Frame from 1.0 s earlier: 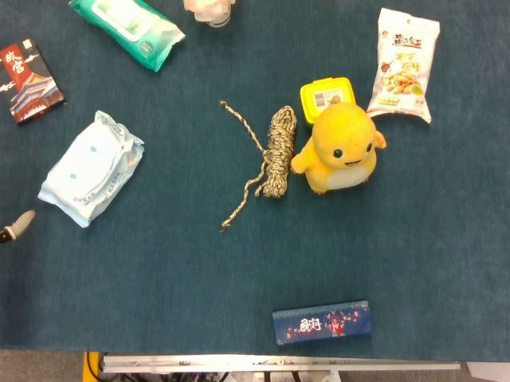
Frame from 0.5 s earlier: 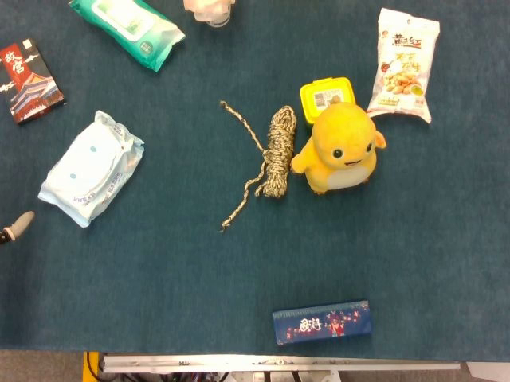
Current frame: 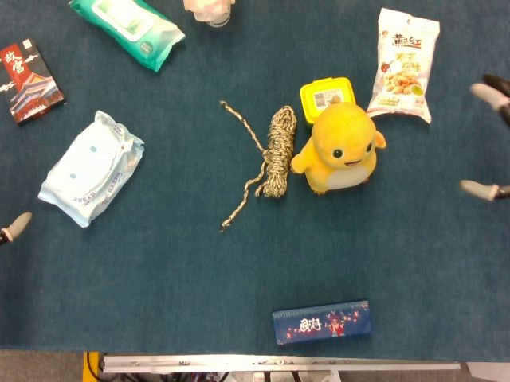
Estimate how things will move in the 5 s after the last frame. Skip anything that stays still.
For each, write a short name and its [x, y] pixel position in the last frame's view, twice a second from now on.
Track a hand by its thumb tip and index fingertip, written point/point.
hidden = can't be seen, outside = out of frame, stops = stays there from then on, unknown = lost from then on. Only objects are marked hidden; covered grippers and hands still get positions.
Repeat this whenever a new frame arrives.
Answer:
yellow plush toy: [339, 149] [339, 149] [339, 149] [341, 147] [352, 138] [341, 147] [340, 148] [343, 145] [340, 148] [339, 149] [344, 143]
left robot hand: [30, 213]/[0, 128] [25, 216]/[0, 131] [19, 216]/[0, 131] [17, 216]/[0, 131] [18, 216]/[0, 131] [18, 216]/[0, 131] [23, 217]/[0, 131] stops
right robot hand: [461, 184]/[472, 88] [379, 166]/[356, 94] [320, 178]/[293, 109] [314, 176]/[294, 111] [334, 158]/[320, 92] [328, 160]/[309, 84] [313, 175]/[293, 102] [321, 168]/[305, 98] [321, 172]/[301, 97] [316, 178]/[295, 105] [322, 165]/[306, 96]

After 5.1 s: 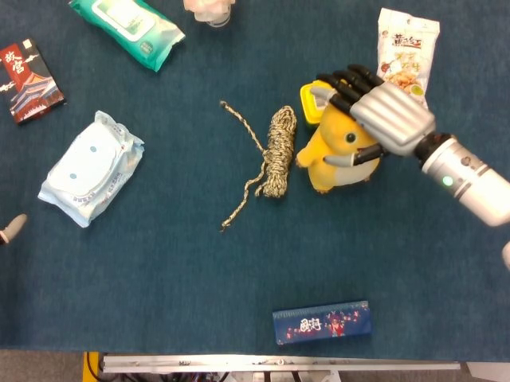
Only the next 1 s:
yellow plush toy: [346, 141] [341, 148] [339, 150]
right robot hand: [324, 159]/[311, 91] [340, 136]/[330, 61] [438, 136]/[440, 44]

